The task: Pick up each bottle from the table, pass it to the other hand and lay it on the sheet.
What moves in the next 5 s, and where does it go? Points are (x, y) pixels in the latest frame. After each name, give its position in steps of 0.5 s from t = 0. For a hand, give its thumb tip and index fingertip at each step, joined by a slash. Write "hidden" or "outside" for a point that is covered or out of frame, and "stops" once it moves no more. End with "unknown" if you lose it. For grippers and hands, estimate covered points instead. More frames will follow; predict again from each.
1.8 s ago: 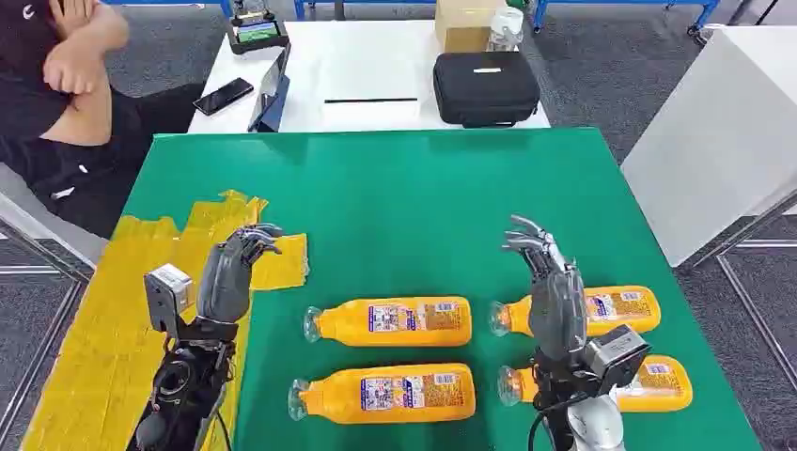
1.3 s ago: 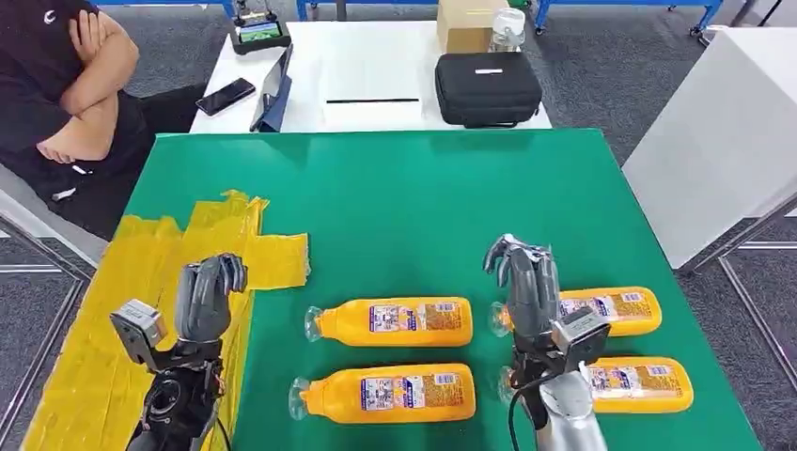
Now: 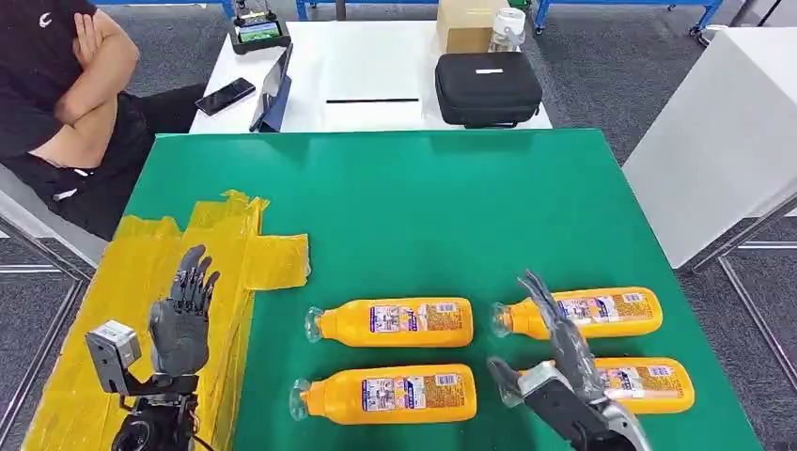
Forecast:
orange detergent bottle: (599, 385) (599, 385) (598, 384) (596, 382) (595, 381) (595, 380) (597, 380) (599, 380) (511, 320) (422, 260) (334, 199)
left robot hand: (159, 308)/(202, 247) (169, 307)/(209, 251) (174, 304)/(212, 251) (174, 299)/(212, 249) (175, 294)/(213, 246) (174, 292)/(212, 245) (170, 293)/(210, 245) (167, 294)/(208, 245) (214, 279)/(231, 225) (262, 264)/(254, 204) (309, 249)/(276, 183)
right robot hand: (489, 361)/(519, 278) (561, 381)/(590, 312) (587, 392)/(615, 329) (582, 397)/(608, 334) (578, 403)/(601, 340) (584, 410)/(601, 345) (597, 417)/(607, 348) (610, 425)/(613, 351) (523, 365)/(528, 296) (435, 306)/(443, 240) (347, 247)/(359, 184)

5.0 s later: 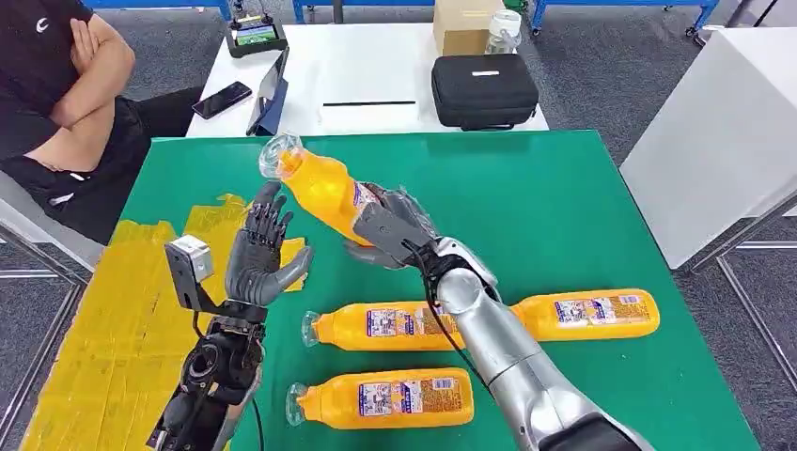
orange detergent bottle: (334, 199) (296, 219) (268, 236) (253, 247) (245, 250) (238, 244) (219, 241) (204, 253) (214, 277) (225, 286) (229, 288)
left robot hand: (309, 249)/(276, 183) (300, 248)/(267, 179) (290, 248)/(249, 185) (280, 246)/(244, 194) (271, 246)/(247, 206) (265, 240)/(241, 204) (252, 237)/(219, 199) (244, 259)/(220, 212) (254, 292)/(253, 240) (261, 301)/(264, 249) (258, 303)/(264, 249)
right robot hand: (347, 247)/(359, 184) (319, 258)/(323, 200) (297, 272)/(298, 215) (286, 282)/(286, 226) (281, 286)/(279, 230) (275, 287)/(275, 224) (322, 258)/(333, 190) (378, 234)/(385, 168) (376, 272)/(366, 202) (372, 335)/(354, 264) (380, 377)/(359, 306)

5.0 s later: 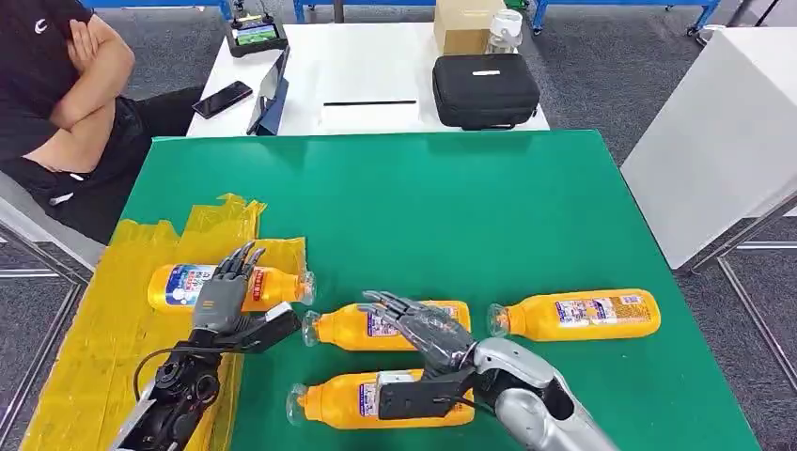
orange detergent bottle: (229, 288) (229, 293) (229, 293) (196, 208) (162, 123) (213, 110) (222, 110) stops
orange detergent bottle: (384, 400) (384, 400) (394, 401) (382, 407) (370, 414) (338, 432) (334, 430) (324, 434) (307, 440) (290, 446) (280, 448)
left robot hand: (258, 303)/(264, 249) (215, 270)/(192, 222) (124, 252)/(96, 206) (120, 247)/(95, 200) (116, 242)/(95, 194) (111, 238)/(90, 188) (109, 237)/(90, 189) (107, 235)/(91, 187) (105, 233)/(93, 184) (103, 230)/(95, 181) (94, 241)/(82, 190)
right robot hand: (380, 377)/(359, 306) (423, 429)/(398, 356) (446, 446)/(416, 379) (435, 449)/(406, 383) (423, 449)/(396, 387) (403, 447)/(393, 387) (398, 445)/(390, 387) (400, 445)/(387, 388) (403, 446)/(381, 390) (407, 447)/(376, 392) (492, 389)/(453, 315)
human hand on the left: (70, 44)/(72, 19) (61, 44)/(66, 20) (162, 135)/(183, 150) (163, 140)/(188, 159) (164, 146)/(193, 168) (186, 122)/(199, 143) (145, 173)/(146, 186) (119, 208)/(121, 218) (119, 207)/(120, 218) (118, 206)/(120, 218) (199, 320)/(187, 356)

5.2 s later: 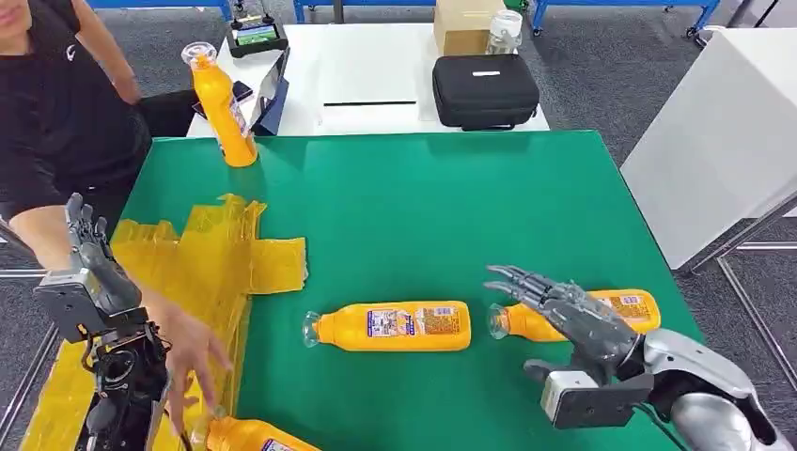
orange detergent bottle: (276, 449) (377, 416) (395, 409) (395, 409) (395, 409) (395, 409) (396, 409) (396, 409) (385, 402) (374, 398) (371, 399)
left robot hand: (90, 245)/(77, 194) (86, 244)/(73, 192) (83, 244)/(70, 193) (81, 244)/(68, 194) (86, 240)/(71, 189) (91, 237)/(77, 187) (95, 233)/(82, 185) stops
right robot hand: (526, 366)/(484, 284) (488, 319)/(477, 218) (467, 334)/(447, 234) (435, 380)/(392, 299) (411, 397)/(370, 327) (403, 411)/(374, 343) (398, 427)/(382, 357) (393, 443)/(391, 371) (379, 447)/(383, 366) (365, 442)/(375, 364) (376, 433)/(378, 367)
human hand on the left: (232, 366)/(214, 411) (303, 376)/(303, 412) (187, 230)/(194, 249) (125, 211)/(135, 217) (116, 204)/(126, 204) (116, 204)/(126, 203) (116, 205)/(126, 204) (115, 207)/(125, 205) (113, 210)/(123, 210) (107, 217)/(117, 218) (107, 218)/(117, 218)

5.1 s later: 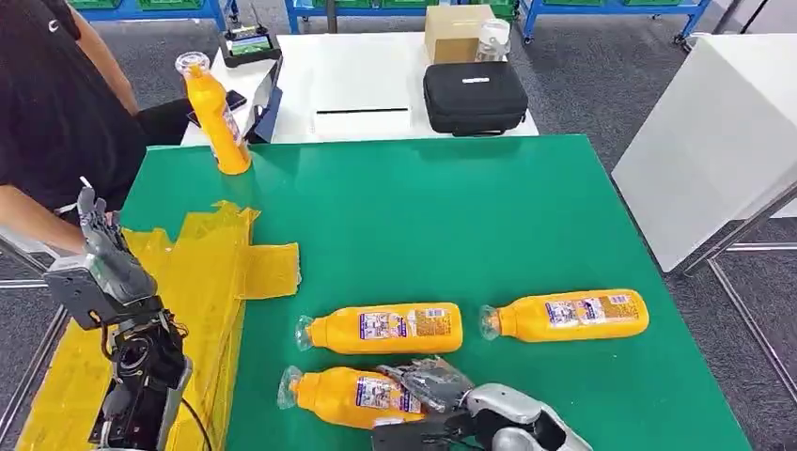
orange detergent bottle: (371, 400) (450, 289) (473, 247) (441, 213) (318, 180) (288, 192) (260, 205) (226, 217) stops
left robot hand: (98, 233)/(87, 188) (76, 254)/(65, 212) (100, 257)/(84, 225) (155, 260)/(139, 213) (220, 229)/(200, 175) (223, 224)/(204, 171) (226, 218)/(204, 171) (227, 211)/(206, 160) (228, 202)/(205, 154) (235, 204)/(213, 165) (241, 205)/(221, 176)
right robot hand: (380, 431)/(379, 368) (460, 359)/(473, 274) (474, 320)/(501, 237) (444, 278)/(467, 197) (335, 233)/(343, 160) (308, 241)/(316, 173) (285, 254)/(292, 184) (256, 269)/(265, 197) (246, 262)/(257, 189) (243, 261)/(252, 187) (240, 260)/(248, 185)
human hand on the left: (107, 218)/(117, 218) (106, 214)/(121, 208) (106, 213)/(122, 207) (105, 213)/(120, 206) (105, 212)/(121, 204) (105, 212)/(120, 204) (105, 212)/(120, 204) (105, 211)/(120, 204) (106, 211)/(122, 203) (98, 217)/(113, 210) (90, 223)/(105, 217)

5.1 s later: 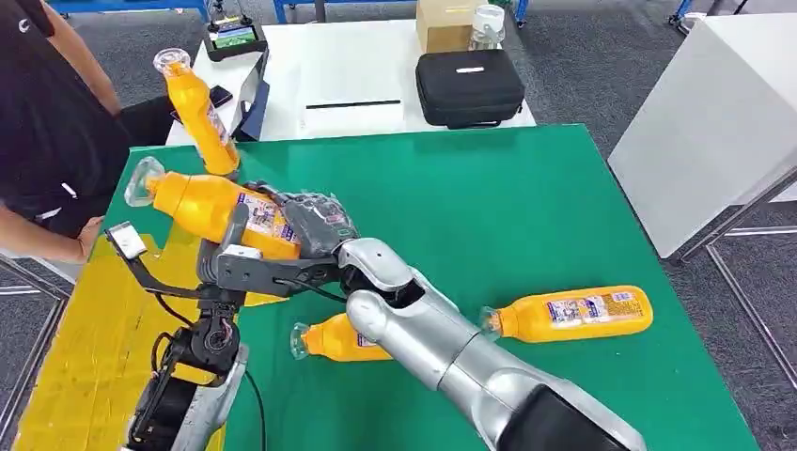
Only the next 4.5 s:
orange detergent bottle: (224, 213) (224, 216) (194, 204) (151, 194) (157, 217) (167, 270) (174, 278) (198, 278) (202, 277) (205, 277)
left robot hand: (243, 206)/(223, 178) (243, 207)/(227, 179) (224, 198)/(193, 165) (186, 203)/(144, 154) (174, 245)/(157, 184) (191, 289)/(196, 235) (199, 297)/(208, 247) (207, 297)/(218, 239) (182, 272)/(179, 215) (157, 247)/(139, 191)
right robot hand: (239, 260)/(247, 184) (242, 264)/(245, 186) (268, 252)/(275, 179) (333, 221)/(346, 159) (391, 199)/(394, 139) (420, 204)/(415, 147) (428, 213)/(423, 159) (425, 223)/(421, 173) (394, 270)/(393, 224) (362, 316)/(365, 274)
human hand on the left: (88, 224)/(103, 218) (88, 226)/(103, 220) (94, 223)/(110, 217) (91, 226)/(106, 220) (91, 225)/(107, 219) (92, 224)/(108, 217) (92, 224)/(107, 218) (97, 222)/(113, 216) (125, 231)/(141, 234) (152, 240)/(168, 253)

